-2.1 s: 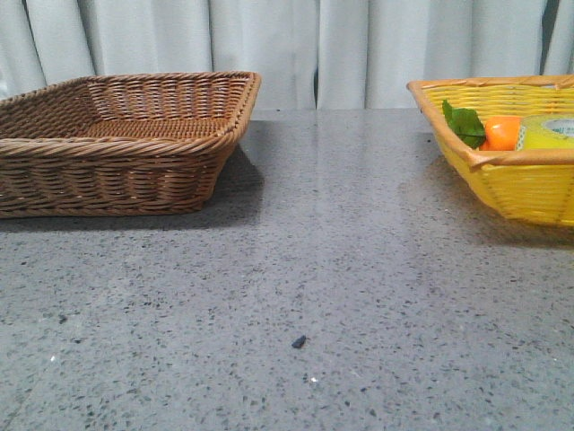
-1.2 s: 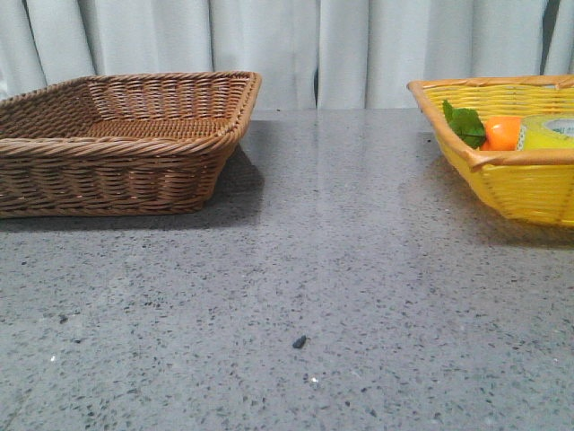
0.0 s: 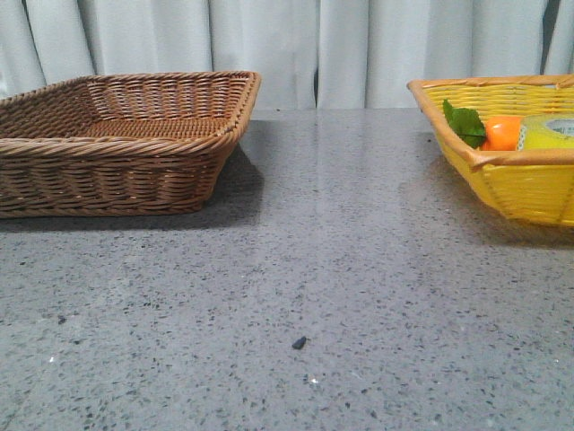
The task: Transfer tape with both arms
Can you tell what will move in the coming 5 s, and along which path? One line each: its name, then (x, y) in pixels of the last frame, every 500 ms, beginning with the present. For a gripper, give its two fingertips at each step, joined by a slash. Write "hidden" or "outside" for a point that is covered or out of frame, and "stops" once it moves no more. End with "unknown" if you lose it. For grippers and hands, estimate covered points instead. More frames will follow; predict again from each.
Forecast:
yellow tape roll: (572, 150) (572, 150) (572, 150) (572, 150) (572, 150) (572, 150) (572, 150) (572, 150) (572, 145) (468, 16) (369, 92)
right gripper: outside outside outside outside outside outside (554, 94)/(572, 88) (519, 170)/(565, 162) (527, 163)/(556, 159) outside (273, 116)/(301, 109)

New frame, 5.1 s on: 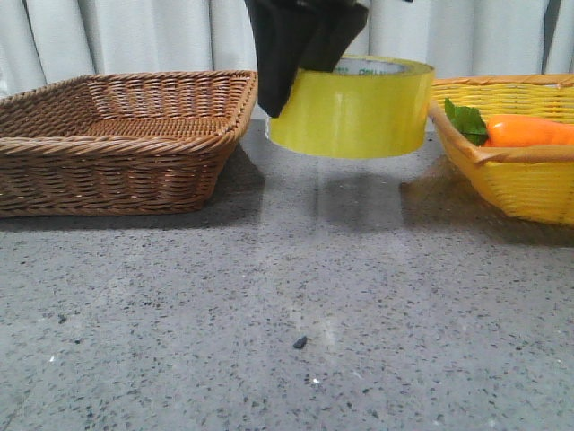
yellow tape roll: (350, 107) (342, 146) (333, 184) (333, 184) (333, 184) (333, 184) (333, 184) (333, 184) (330, 183) (335, 134) (290, 69)
left gripper: outside outside outside outside outside outside (417, 137)/(396, 117) (407, 197)/(384, 168) (385, 220)/(370, 195) (390, 160)/(380, 145) (349, 85)/(337, 71)
right gripper: (273, 116)/(301, 109) (271, 138)/(309, 129) (268, 157)/(317, 147) outside outside outside outside outside outside outside outside

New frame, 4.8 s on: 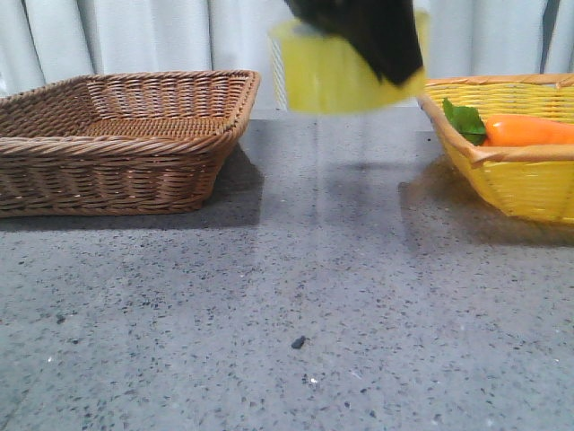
yellow tape roll: (348, 61) (204, 81) (122, 119) (131, 136) stops
left gripper: (408, 78)/(395, 65) (260, 94)/(251, 81) (174, 134)/(169, 120) (187, 156)/(179, 138) outside outside outside outside outside outside outside

